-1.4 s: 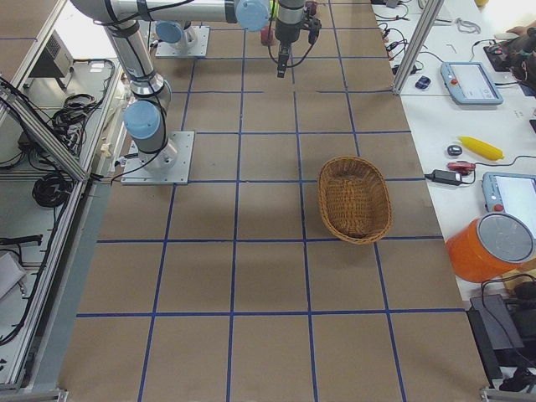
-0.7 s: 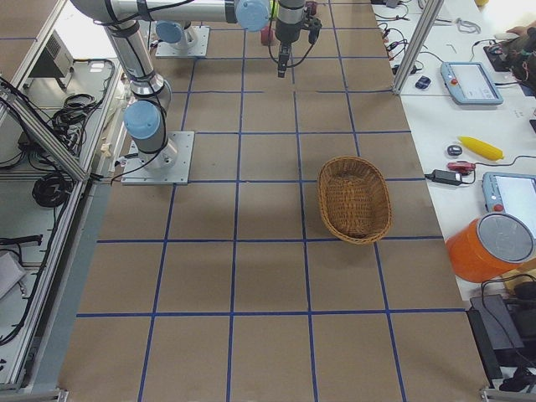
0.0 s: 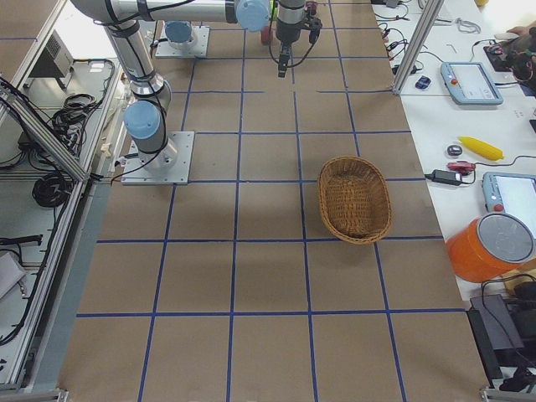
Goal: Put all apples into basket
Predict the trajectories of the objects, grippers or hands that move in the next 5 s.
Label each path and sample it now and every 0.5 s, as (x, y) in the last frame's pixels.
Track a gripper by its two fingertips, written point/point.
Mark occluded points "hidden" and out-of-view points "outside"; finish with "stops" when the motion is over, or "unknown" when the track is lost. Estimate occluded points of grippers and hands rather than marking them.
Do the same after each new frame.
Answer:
red apple: (268, 36) (269, 35) (269, 35) (271, 38) (278, 49) (282, 60) (284, 69) (285, 78) stops
robot's left gripper: outside/(275, 8) (267, 17)/(266, 28) (264, 28)/(263, 38) (269, 30)/(269, 38) (277, 39)/(279, 46) (281, 66)/(285, 72) (282, 77)/(286, 82) (287, 66)/(293, 71) (285, 27)/(290, 35) (277, 0)/(275, 11) outside/(269, 7)
robot's right gripper: (284, 60)/(282, 76) (284, 59)/(282, 76) (284, 59)/(282, 76) (284, 59)/(282, 76) (285, 60)/(282, 76) (288, 63)/(285, 80) (290, 69)/(286, 87) (288, 73)/(284, 90) (289, 62)/(287, 80) (284, 56)/(285, 72) (285, 63)/(288, 78)

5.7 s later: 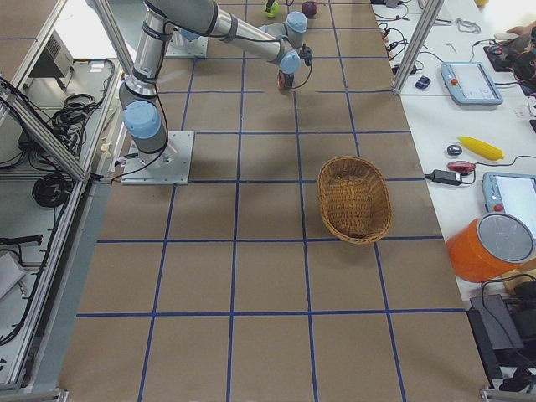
red apple: (286, 81) (288, 78) (308, 109) (330, 144) (348, 175) (351, 194) (354, 212) (355, 222) stops
robot's left gripper: (272, 2)/(268, 12) outside/(269, 10) (274, 2)/(269, 11) (272, 2)/(268, 11) (273, 1)/(269, 10) outside/(272, 8) outside/(276, 4) (283, 7)/(282, 13) (286, 42)/(287, 48) (284, 74)/(284, 80) (289, 54)/(292, 60)
robot's right gripper: (283, 74)/(286, 88) (284, 74)/(286, 87) (308, 72)/(309, 86) (337, 116)/(336, 131) (346, 178)/(348, 194) (351, 209)/(354, 225) (350, 213)/(354, 230) (348, 205)/(352, 224) (331, 169)/(335, 189) (319, 125)/(320, 147) (313, 87)/(314, 106)

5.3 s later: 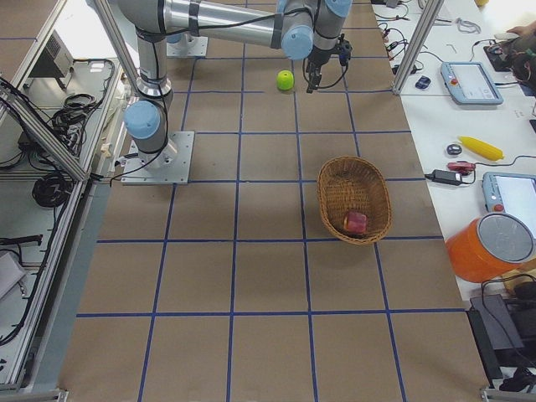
green apple: (286, 80) (286, 80) (286, 80) (286, 80) (288, 79) (293, 77) (298, 75) (313, 101) (331, 137) (349, 172) (350, 183)
dark purple apple: hidden hidden hidden hidden (308, 9) (306, 10) (304, 11) (298, 31) (291, 59) (285, 86) (285, 86)
robot's left gripper: (295, 18)/(296, 28) outside outside outside/(308, 6) (310, 3)/(308, 12) (310, 4)/(308, 11) (306, 7)/(304, 13) (299, 28)/(302, 34) (296, 63)/(301, 70) (283, 79)/(288, 88) (281, 54)/(286, 64)
robot's right gripper: (308, 73)/(309, 92) (298, 66)/(295, 83) (287, 68)/(283, 83) (287, 68)/(284, 84) (287, 71)/(283, 86) (287, 72)/(283, 87) (296, 67)/(293, 82) (316, 77)/(311, 92) (336, 116)/(333, 133) (350, 161)/(352, 180) (351, 188)/(353, 207)

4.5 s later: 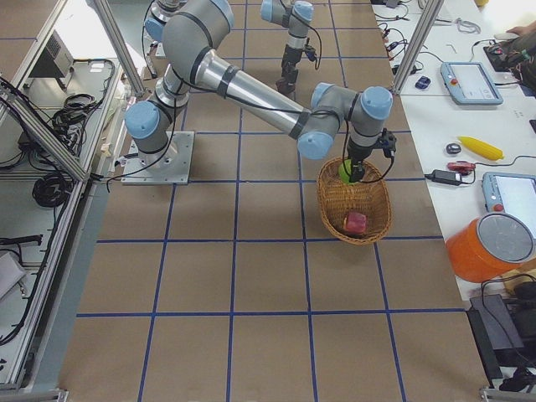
green apple: (349, 172) (350, 183) (351, 195) (352, 200) stops
dark purple apple: (285, 86) (285, 86) (285, 86) (285, 86) (285, 86) (285, 86) (285, 86) (286, 86) (295, 83) (303, 81) (314, 97)
robot's left gripper: (283, 79)/(288, 88) (281, 55)/(286, 65) (276, 10)/(277, 19) outside outside stops
robot's right gripper: (350, 161)/(352, 179) (351, 188)/(353, 206) (348, 186)/(349, 207) (341, 125)/(343, 146) (313, 67)/(318, 84) (295, 66)/(301, 81) (288, 71)/(293, 86) (285, 75)/(290, 90) (286, 80)/(291, 94) (293, 76)/(296, 89) (331, 82)/(332, 97)

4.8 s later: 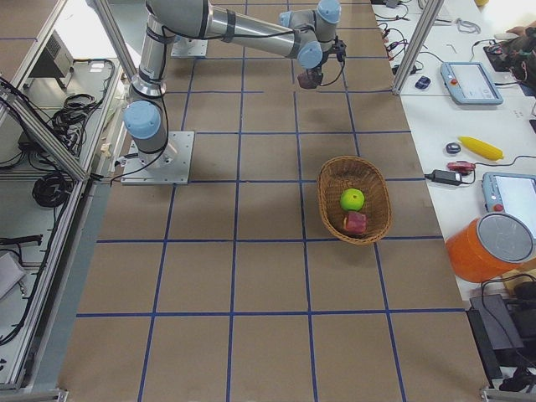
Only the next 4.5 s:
dark purple apple: (307, 80) (322, 115) (337, 151) (348, 170) (356, 175) (363, 179) stops
robot's right gripper: (309, 73)/(312, 87) (344, 106)/(346, 121) (350, 151)/(352, 167) (348, 165)/(350, 181) (352, 163)/(354, 181) (346, 133)/(350, 153) (322, 82)/(323, 99) (286, 66)/(285, 84) (285, 62)/(284, 80) (287, 61)/(285, 78)

